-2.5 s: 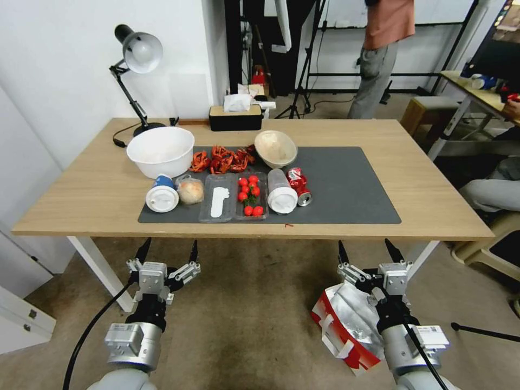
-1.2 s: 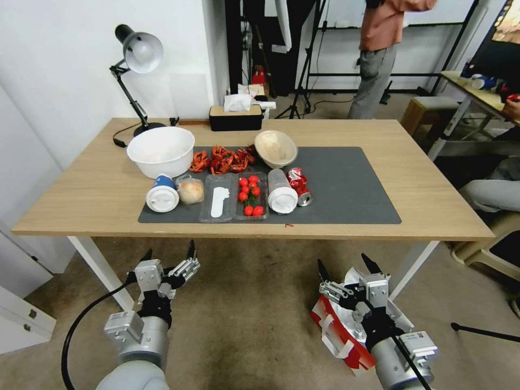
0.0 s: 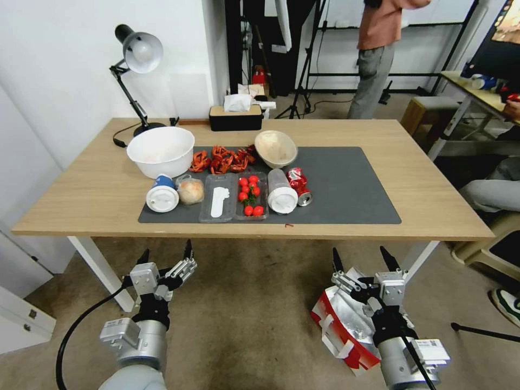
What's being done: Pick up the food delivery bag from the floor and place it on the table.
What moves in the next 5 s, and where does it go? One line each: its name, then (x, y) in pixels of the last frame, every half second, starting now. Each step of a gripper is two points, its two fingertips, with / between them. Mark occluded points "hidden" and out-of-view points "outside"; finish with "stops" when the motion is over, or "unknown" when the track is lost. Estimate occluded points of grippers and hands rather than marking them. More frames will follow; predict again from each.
red and white food delivery bag: (361, 320) (362, 318) (363, 317) (364, 315) (366, 313) (368, 311) (370, 309) (372, 307) (375, 305) (377, 303) (379, 300)

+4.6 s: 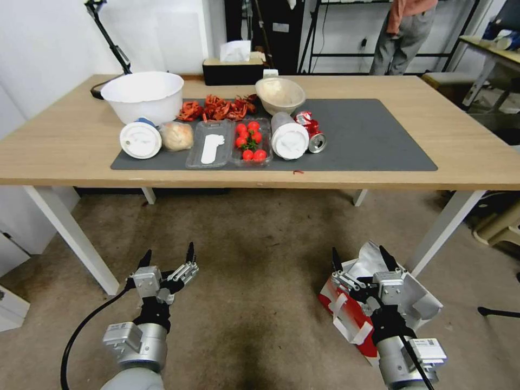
red and white food delivery bag: (377, 302) (380, 300) (382, 297) (385, 294) (388, 292) (391, 290) (394, 288) (397, 285) stops
robot's right gripper: (380, 247)/(335, 249) (379, 247)/(334, 249) (379, 248)/(334, 250) (378, 248)/(333, 250) (380, 246)/(335, 248) (383, 245)/(337, 246) (385, 245)/(339, 247) (385, 245)/(339, 247) (386, 245)/(339, 247) (388, 245)/(342, 246) (407, 220)/(371, 233)

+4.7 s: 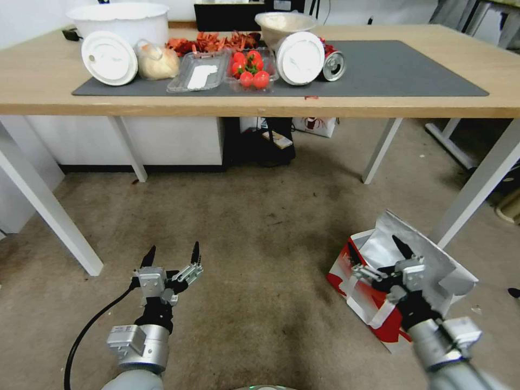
red and white food delivery bag: (399, 283) (399, 283) (399, 283) (399, 283) (399, 283) (399, 283) (399, 283) (399, 283) (399, 283) (398, 282) (387, 277)
robot's left gripper: (157, 246)/(198, 242) (156, 246)/(197, 242) (152, 249)/(193, 243) (156, 252)/(197, 246) (155, 251)/(195, 245) (153, 252)/(194, 245) (151, 252)/(192, 244) (149, 250)/(190, 242) (147, 249)/(188, 241) (146, 248)/(187, 240) (141, 245)/(183, 236)
robot's right gripper: (391, 239)/(347, 244) (414, 210)/(382, 224) (437, 223)/(412, 240) (446, 239)/(422, 255) (444, 243)/(421, 258) (443, 251)/(422, 266) (435, 250)/(415, 264) (436, 254)/(421, 265) (431, 258)/(427, 260) (432, 261)/(432, 261) (413, 248)/(413, 248)

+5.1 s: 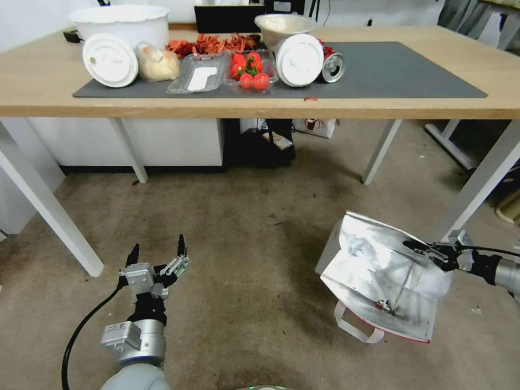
red and white food delivery bag: (383, 277) (362, 274) (354, 289) (352, 300) (351, 305) (345, 312) (343, 316) stops
robot's right gripper: (405, 244)/(405, 244) (384, 232)/(383, 232) (375, 239)/(375, 239) (372, 247)/(372, 247) (369, 249)/(369, 250) (365, 256)/(365, 256) (362, 258)/(362, 258) stops

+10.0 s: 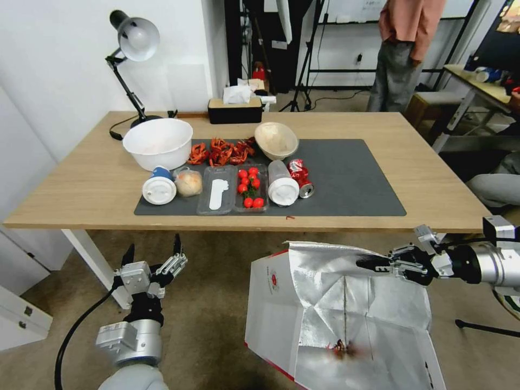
red and white food delivery bag: (342, 323) (342, 323) (342, 323) (342, 323) (344, 326) (359, 321) (341, 253) (333, 167) (366, 102) (393, 89) (401, 135)
robot's left gripper: (136, 244)/(178, 234) (134, 244)/(177, 234) (134, 243)/(176, 233) (132, 242)/(175, 232) (127, 241)/(170, 230) (120, 242)/(164, 230) (118, 242)/(163, 229) (120, 243)/(165, 230) (125, 242)/(169, 230) stops
robot's right gripper: (359, 264)/(359, 265) (359, 264)/(359, 264) (360, 264)/(360, 264) (359, 264)/(359, 265) (360, 262)/(360, 262) (373, 252)/(373, 252) (378, 203)/(378, 203) (385, 119)/(385, 119) (421, 53)/(421, 53) (451, 89)/(451, 89) (445, 128)/(445, 128)

